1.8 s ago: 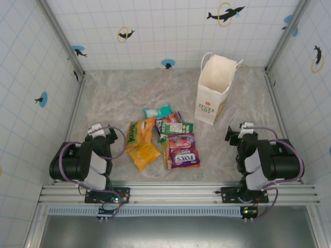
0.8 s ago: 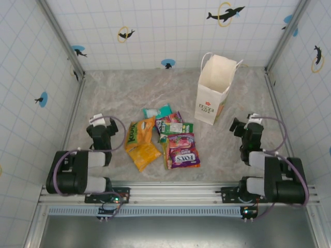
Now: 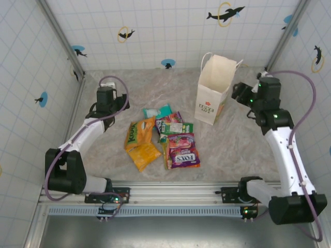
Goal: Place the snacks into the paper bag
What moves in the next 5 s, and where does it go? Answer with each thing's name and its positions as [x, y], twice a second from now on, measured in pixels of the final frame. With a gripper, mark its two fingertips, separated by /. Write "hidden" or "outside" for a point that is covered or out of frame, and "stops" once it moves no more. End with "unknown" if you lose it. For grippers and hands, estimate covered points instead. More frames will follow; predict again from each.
white paper bag: [214, 89] [214, 89] [213, 87] [213, 83] [212, 76] [209, 71] [202, 74] [203, 75] [179, 86] [155, 98] [131, 109]
orange and green chip bag: [140, 133] [140, 133] [140, 133] [140, 133] [140, 133] [145, 133] [161, 129] [170, 120] [169, 121] [168, 122] [167, 123]
yellow snack packet: [144, 155] [144, 155] [144, 155] [144, 155] [144, 155] [146, 156] [152, 160] stops
teal snack packet: [158, 116] [158, 116] [158, 116] [158, 116] [158, 116] [158, 116] [161, 114] stops
purple Fox's candy bag: [170, 124] [170, 124] [170, 124] [170, 124] [170, 124] [170, 124] [175, 121] [182, 118] hidden hidden hidden
green snack packet: [176, 132] [176, 132] [176, 132] [176, 132] [176, 132] [176, 132] [184, 132] [191, 132] stops
robot's left gripper: [110, 99]/[126, 97] [113, 100]/[129, 98] [113, 102]/[130, 99] [113, 103]/[130, 100] [120, 121]/[134, 115] [128, 140]/[140, 131] [149, 136]/[161, 129] [158, 124]/[171, 119] [130, 117]/[144, 110] [94, 108]/[109, 97] [86, 112]/[102, 102]
robot's right gripper: [235, 87]/[251, 94] [224, 79]/[242, 86] [228, 80]/[240, 86] [229, 77]/[231, 78] [231, 65]/[231, 66] [229, 64]/[229, 64] [221, 65]/[222, 65] [219, 65]/[220, 65] [202, 58]/[203, 58] [157, 79]/[158, 79] [144, 94]/[144, 94]

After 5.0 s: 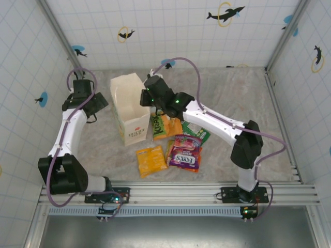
white paper bag: [131, 109] [128, 108] [127, 109] [127, 109] [124, 109] [124, 109] stops
robot's left gripper: [86, 112]/[102, 102] [83, 109]/[99, 98] [82, 107]/[97, 96] [91, 114]/[104, 106] [100, 115]/[110, 107] [101, 107]/[108, 103] [103, 103]/[105, 102] stops
robot's right gripper: [144, 94]/[144, 94] [138, 96]/[147, 98] [133, 93]/[142, 95] [132, 93]/[140, 95] [131, 94]/[139, 96] [130, 96]/[139, 98] [130, 96]/[138, 98] [127, 101]/[138, 102] [143, 105]/[157, 103] [177, 107]/[187, 108] [177, 119]/[185, 121]

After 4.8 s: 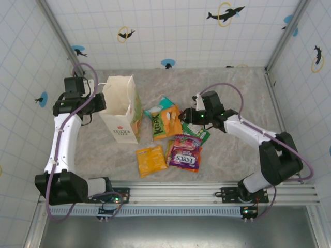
orange and green chip bag: [167, 123] [167, 123] [167, 123] [165, 113] [161, 86] [145, 64] [121, 60] [121, 76] [126, 93] [126, 97] [126, 98]
robot's right gripper: [179, 117]/[187, 118] [173, 120]/[181, 121] [171, 121]/[177, 122] [174, 118]/[174, 118] [175, 98]/[175, 98] [152, 61]/[152, 61] [125, 65]/[125, 65] [125, 77]/[126, 77] [121, 80]/[130, 77] [170, 107]/[178, 106] [195, 141]/[203, 144]

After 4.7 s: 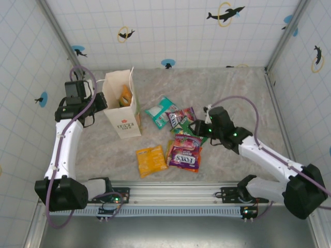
purple Fox's candy bag: [185, 152] [185, 152] [185, 152] [186, 151] [189, 149] [193, 138] [186, 117] [150, 79] [124, 64] [117, 67] [121, 88]
robot's right gripper: [188, 126]/[195, 127] [194, 144]/[202, 147] [191, 145]/[199, 149] [190, 145]/[195, 148] [194, 142]/[195, 142] [198, 131]/[199, 131] [190, 110]/[191, 111] [159, 72]/[160, 71] [132, 59]/[133, 59] [125, 63]/[125, 63] [122, 69]/[124, 69]

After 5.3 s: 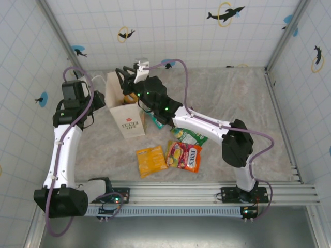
purple Fox's candy bag: [124, 103] [126, 105] [126, 105] [126, 106] [127, 107] stops
robot's left gripper: [98, 98]/[103, 95] [101, 99]/[107, 96] [107, 98]/[110, 96] [109, 98]/[110, 98] [110, 99]/[110, 99] [109, 100]/[109, 100] stops
robot's right gripper: [118, 69]/[124, 68] [133, 74]/[140, 72] [157, 97]/[163, 96] [144, 102]/[150, 101] [136, 109]/[141, 107] [136, 110]/[142, 108] [182, 115]/[191, 116] [197, 128]/[205, 128] [192, 128]/[198, 127] [191, 133]/[196, 133] [193, 133]/[195, 133]

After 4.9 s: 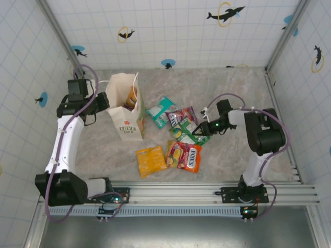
white paper bag: [125, 107] [125, 107] [125, 107] [125, 107] [125, 107] [125, 107] [125, 107] [125, 108] [126, 108] [129, 111] [131, 113]
orange and green chip bag: [131, 100] [131, 100] [131, 100] [131, 100] [131, 100] [131, 100] [131, 100] [131, 100] [131, 100] [135, 103] [137, 104]
green snack packet: [190, 133] [192, 132] [197, 125] [200, 118] [202, 114] stops
robot's left gripper: [108, 101]/[108, 101] [108, 101]/[109, 101] [100, 98]/[109, 95] [96, 91]/[110, 92] [122, 108]/[129, 116] [123, 107]/[129, 118] [127, 107]/[132, 118] [130, 112]/[132, 116] [135, 114]/[135, 115] [140, 117]/[140, 117] [137, 106]/[142, 117]
robot's right gripper: [192, 134]/[195, 134] [195, 133]/[196, 133] [198, 126]/[200, 126] [204, 116]/[205, 116] stops

